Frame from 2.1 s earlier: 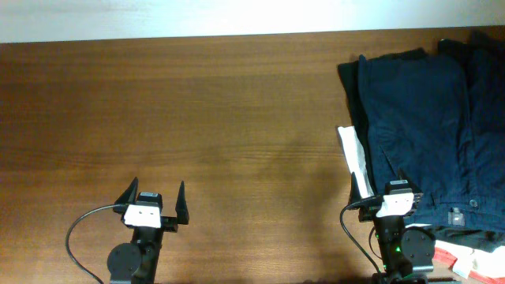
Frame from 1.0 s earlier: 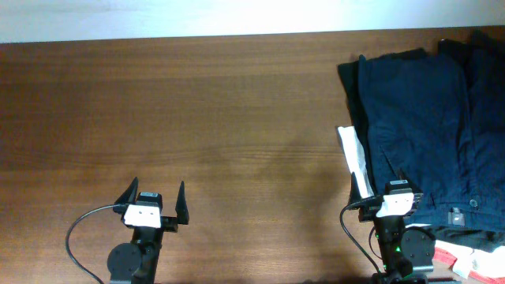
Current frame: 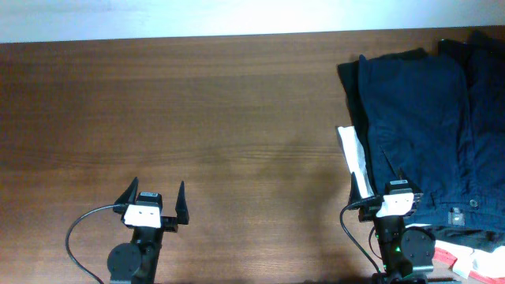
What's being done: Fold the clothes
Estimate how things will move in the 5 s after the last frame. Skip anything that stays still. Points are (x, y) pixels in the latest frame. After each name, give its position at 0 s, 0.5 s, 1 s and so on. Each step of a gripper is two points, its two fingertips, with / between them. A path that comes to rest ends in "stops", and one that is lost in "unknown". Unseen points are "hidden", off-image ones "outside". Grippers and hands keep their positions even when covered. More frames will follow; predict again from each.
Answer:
navy blue shorts: (448, 140) (448, 140) (448, 140) (444, 139) (430, 135) (416, 131) (404, 127) (399, 126) (398, 127) (372, 136) (353, 143)
robot's left gripper: (138, 178)/(182, 182) (138, 178)/(182, 182) (137, 164)/(180, 167) (147, 131)/(189, 136) (156, 138)/(194, 142) (156, 138)/(194, 142) (156, 138)/(194, 142) (180, 143)/(214, 150) (181, 146)/(215, 153) (181, 147)/(215, 154) (215, 173)/(246, 179)
robot's right gripper: (354, 173)/(396, 169) (354, 173)/(396, 169) (357, 166)/(400, 160) (348, 108)/(388, 102) (350, 93)/(370, 92) (362, 87)/(362, 87) (253, 85)/(288, 73) (317, 170)/(354, 165) (322, 196)/(324, 195) (243, 200)/(259, 192) (306, 175)/(343, 174)

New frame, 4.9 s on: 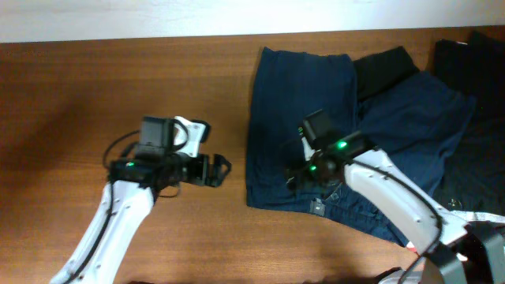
navy blue shorts: (353, 143) (353, 143) (300, 145) (226, 135) (224, 133) (212, 126) (208, 126) (207, 127) (203, 131) (203, 131) (210, 128)
robot's left gripper: (198, 160)/(230, 167) (248, 198)/(258, 197) (191, 162)/(191, 162) (133, 168)/(168, 148) (191, 211)/(200, 206) (130, 178)/(147, 164) (126, 223)/(152, 196) (133, 209)/(145, 192) (134, 205)/(138, 201) (133, 208)/(136, 205) (148, 211)/(148, 211)
robot's right gripper: (289, 180)/(325, 175) (324, 173)/(362, 177) (339, 175)/(379, 179) (335, 175)/(373, 180) (330, 174)/(368, 183) (316, 169)/(352, 179) (304, 187)/(336, 210) (288, 187)/(316, 213) (287, 191)/(315, 216) (273, 205)/(298, 230) (312, 189)/(312, 189)

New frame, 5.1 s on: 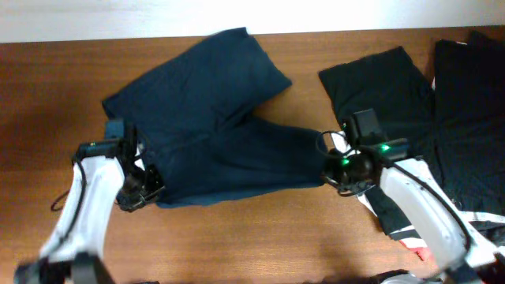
navy blue shorts: (211, 128) (242, 140) (233, 140) (226, 137) (234, 140) (236, 140) (219, 150) (203, 160) (225, 160) (238, 161) (238, 165)
robot's left gripper: (156, 201)/(156, 201) (167, 202)/(167, 202) (152, 162)/(152, 162) (133, 165)/(151, 138) (127, 186)/(158, 162) (154, 176)/(163, 169) (138, 159)/(139, 158) (132, 152)/(133, 152) (183, 142)/(184, 142) (240, 142)/(264, 139) (197, 112)/(219, 108)
robot's right gripper: (325, 179)/(326, 179) (361, 138)/(361, 138) (302, 79)/(303, 79) (289, 111)/(308, 111) (310, 123)/(344, 123) (317, 131)/(355, 132) (255, 147)/(255, 147) (218, 172)/(227, 169) (279, 163)/(288, 162) (291, 172)/(302, 171) (266, 158)/(278, 156)

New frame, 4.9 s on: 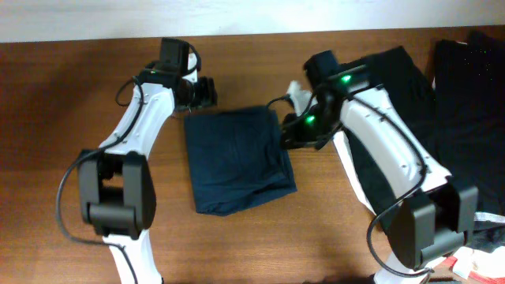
navy blue shorts: (238, 161) (246, 179) (265, 190) (180, 151) (113, 126) (111, 126) (76, 129) (66, 127) stops
robot's left gripper: (195, 97)/(217, 93) (188, 178)/(210, 174) (216, 165)/(242, 159) (164, 153)/(164, 153) (49, 121)/(85, 108) (182, 94)/(214, 90) (133, 143)/(166, 134) (129, 149)/(164, 141) (169, 165)/(208, 167) (157, 155)/(202, 159) (126, 175)/(175, 174)
robot's right gripper: (282, 144)/(295, 143) (282, 190)/(296, 186) (296, 161)/(318, 157) (312, 158)/(334, 156) (313, 159)/(336, 157) (314, 160)/(336, 158) (314, 160)/(337, 158) (308, 153)/(343, 154) (327, 176)/(365, 181) (344, 176)/(385, 176) (359, 186)/(403, 185)

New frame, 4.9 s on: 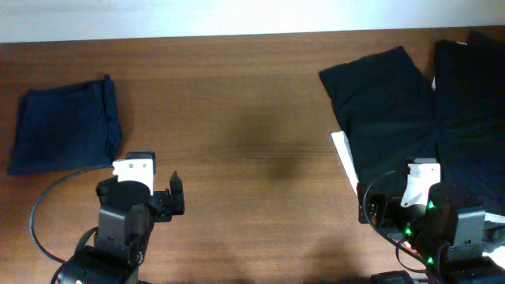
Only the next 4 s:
robot's left gripper: (126, 175)/(175, 174) (125, 175)/(174, 174) (126, 175)/(174, 175) (125, 175)/(174, 175) (121, 178)/(170, 176) (121, 183)/(163, 176) (127, 182)/(170, 179) (127, 182)/(170, 179) unknown
robot's right gripper: (358, 186)/(403, 185) (357, 186)/(402, 180) (350, 170)/(393, 163) (345, 176)/(386, 168) stops

